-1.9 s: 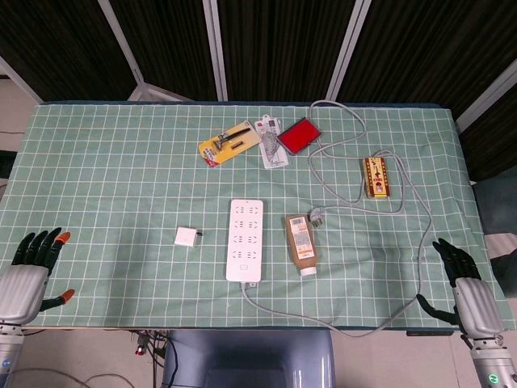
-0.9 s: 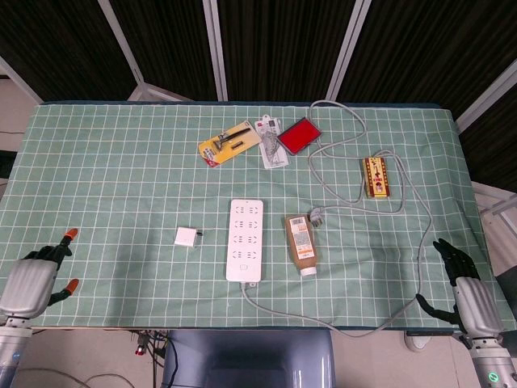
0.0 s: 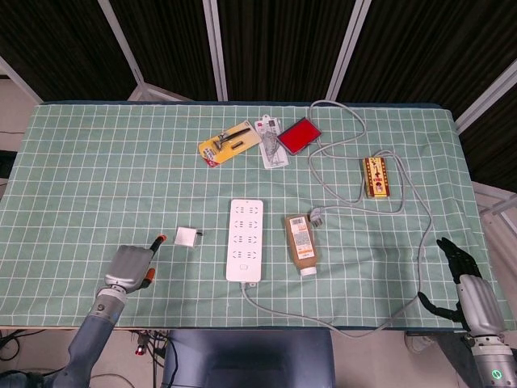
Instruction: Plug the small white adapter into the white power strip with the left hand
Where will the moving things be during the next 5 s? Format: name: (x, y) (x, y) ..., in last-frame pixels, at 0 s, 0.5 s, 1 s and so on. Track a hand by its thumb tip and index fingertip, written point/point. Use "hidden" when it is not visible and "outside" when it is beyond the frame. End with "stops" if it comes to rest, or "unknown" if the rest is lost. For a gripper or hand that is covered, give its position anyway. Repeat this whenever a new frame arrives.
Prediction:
small white adapter: (187, 237) (187, 237) (185, 241) (184, 247) (183, 250) (187, 250) (201, 254) (206, 255) stops
left robot hand: (153, 269)/(165, 237) (166, 268)/(179, 238) (168, 277)/(180, 247) (163, 279)/(175, 249) (156, 275)/(166, 244) (163, 275)/(173, 245) (182, 277)/(194, 247) (187, 279)/(201, 240) (187, 273)/(204, 234) (191, 262)/(209, 235) (200, 264)/(214, 244)

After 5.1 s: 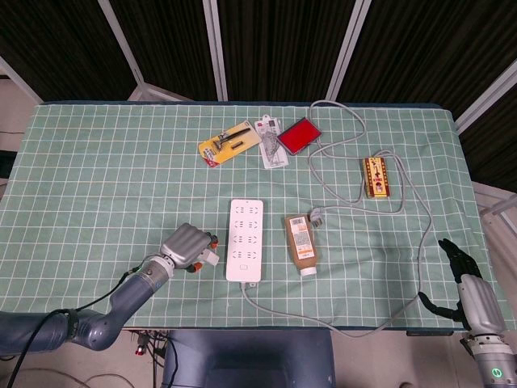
small white adapter: (206, 255) (207, 255) (212, 227) (221, 217) hidden hidden hidden hidden hidden hidden hidden
left robot hand: (201, 264)/(215, 246) (204, 262)/(213, 248) (209, 234)/(218, 217) (218, 225)/(229, 209) (231, 224)/(241, 210) (234, 225)/(243, 212) (237, 226)/(246, 212) stops

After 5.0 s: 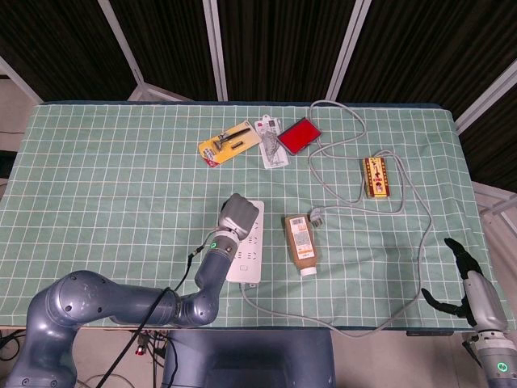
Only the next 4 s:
left robot hand: (240, 228)/(248, 214) (235, 217)/(249, 184) (247, 220)/(240, 214) (261, 228)/(245, 222) (262, 231)/(246, 225) (265, 232)/(251, 227) (268, 235)/(255, 229) (263, 234)/(254, 222) (244, 225)/(248, 188)

